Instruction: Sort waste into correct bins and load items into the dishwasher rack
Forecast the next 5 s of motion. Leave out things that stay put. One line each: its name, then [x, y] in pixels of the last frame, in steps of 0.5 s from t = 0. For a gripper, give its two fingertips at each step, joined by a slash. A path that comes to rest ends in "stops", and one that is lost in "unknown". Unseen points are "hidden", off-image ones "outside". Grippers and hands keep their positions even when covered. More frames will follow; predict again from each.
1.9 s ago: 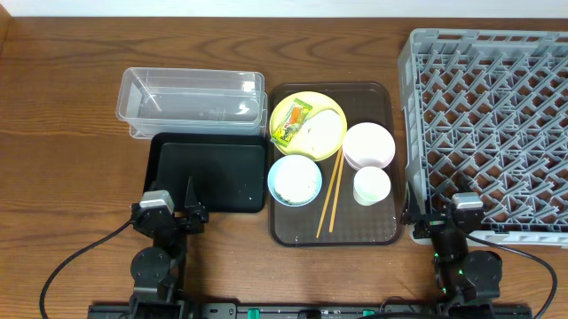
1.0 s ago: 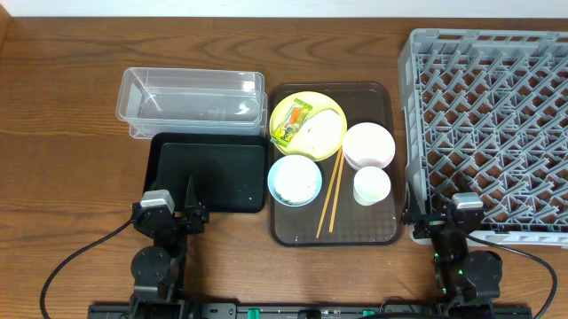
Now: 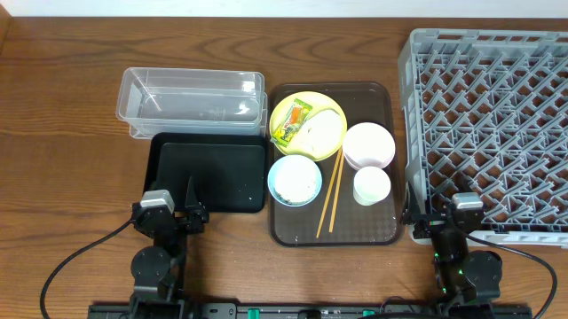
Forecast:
robot's left gripper: [157, 182]/[192, 179] [158, 185]/[193, 181] [162, 180]/[198, 178] [177, 177]/[212, 175] [196, 143]/[229, 144] [261, 70]/[292, 84] [311, 104]/[335, 121] [320, 129]/[324, 131] [300, 99]/[301, 99] [217, 75]/[237, 81] [271, 93]/[293, 103]
robot's right gripper: [409, 184]/[457, 180] [409, 183]/[457, 180] [424, 178]/[475, 180] [417, 169]/[467, 170] stops

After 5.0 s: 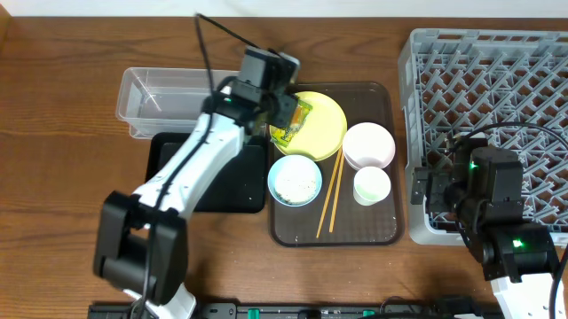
green snack wrapper: [291, 122] hidden hidden hidden [212, 115] [205, 117] stops
light blue bowl: [295, 181] [295, 181] [295, 181] [295, 181] [295, 181] [295, 181] [296, 181] [297, 181] [298, 181] [267, 174] [235, 167]
rice and food scraps: [295, 183] [295, 183] [295, 183] [295, 183] [295, 183] [295, 183] hidden hidden hidden hidden [221, 173]
robot's left gripper: [271, 93]/[293, 103] [285, 121]/[302, 132] [294, 128]/[294, 128] [246, 83]/[247, 83] [198, 83]/[227, 77] [255, 117]/[294, 120] [311, 170]/[338, 181] [320, 187]/[337, 196] [325, 192]/[326, 193] [301, 167]/[302, 167] [249, 154]/[249, 154]

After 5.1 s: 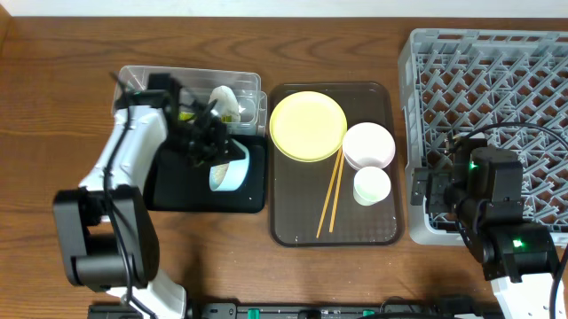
light blue bowl: [229, 166] [228, 171] [232, 167] [231, 163] [233, 159] [233, 160] [248, 164] [287, 177] [311, 188] hidden [305, 183]
rice and food scraps: [221, 173] [209, 186] [214, 186] [219, 185] stops
robot's left gripper: [243, 156]/[243, 156] [229, 154]/[229, 153] [227, 143]/[227, 142] [226, 140]/[226, 139] [226, 139]/[226, 139] [226, 140]/[226, 138] [236, 142]/[236, 141] [308, 180]/[309, 180] [328, 199]/[332, 202] [330, 175]/[345, 188] [343, 169]/[362, 179]

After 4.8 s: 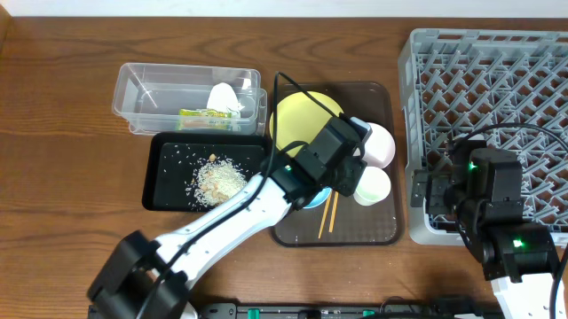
white cup: [372, 185] [360, 164] [348, 143] [338, 128] [340, 135] [344, 136] [350, 135] [366, 135] [430, 144] [495, 164] [498, 188]
robot's left gripper: [345, 157]/[364, 169] [348, 188]/[349, 189] [306, 132]/[307, 132] [330, 137]/[330, 136] [331, 142]/[331, 142] [339, 149]/[339, 149] [336, 149]/[341, 144] [277, 150]/[302, 144] [206, 155]/[239, 148] [200, 154]/[233, 148] [199, 154]/[233, 148]
robot's right gripper: [414, 174]/[463, 174] [414, 174]/[463, 174] [393, 158]/[437, 155] [341, 171]/[355, 146] [343, 168]/[343, 130] [343, 163]/[344, 130] [343, 155]/[345, 129] [356, 150]/[370, 138] [428, 142]/[453, 142] [493, 163]/[522, 174] [486, 182]/[512, 193]

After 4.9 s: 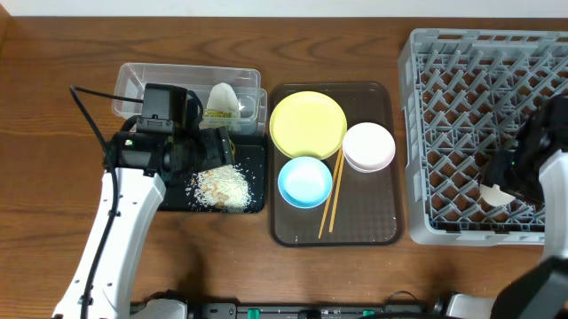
light blue bowl: [305, 183] [305, 183] [305, 183] [305, 183] [309, 176] [330, 150] [409, 71] [468, 23] [466, 50] [452, 60] [434, 78]
robot's left gripper: [199, 154]/[233, 148] [199, 154]/[233, 148] [174, 170]/[207, 159] [167, 171]/[201, 158] stops
robot's right gripper: [489, 181]/[516, 193] [476, 179]/[514, 197] [447, 130]/[482, 138] [337, 159]/[358, 154] [323, 183]/[330, 182] [356, 135]/[356, 135] [483, 30]/[483, 30] [498, 33]/[498, 33] [478, 52]/[478, 52] [457, 81]/[457, 81] [394, 104]/[426, 99]

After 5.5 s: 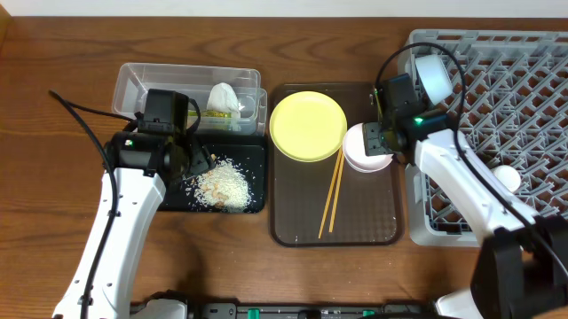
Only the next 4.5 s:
pale pink bowl: [368, 147] [373, 153] [374, 157] [374, 158] [371, 151] [369, 142] [441, 65] [531, 44] [543, 45] [537, 48]
wooden chopstick: [331, 191] [331, 191] [331, 191] [331, 191] [323, 187] [312, 183] stops
wooden chopstick: [337, 188] [337, 188] [337, 188] [337, 188] [329, 184] [319, 180] stops
robot's right gripper: [370, 139]/[396, 136] [370, 155]/[392, 153] [374, 133]/[399, 133] [377, 148]/[402, 147] [383, 159]/[385, 159] [388, 148]/[388, 148] [481, 61]/[481, 61] [562, 45]/[562, 45] [550, 66]/[550, 66] [551, 52]/[551, 52]

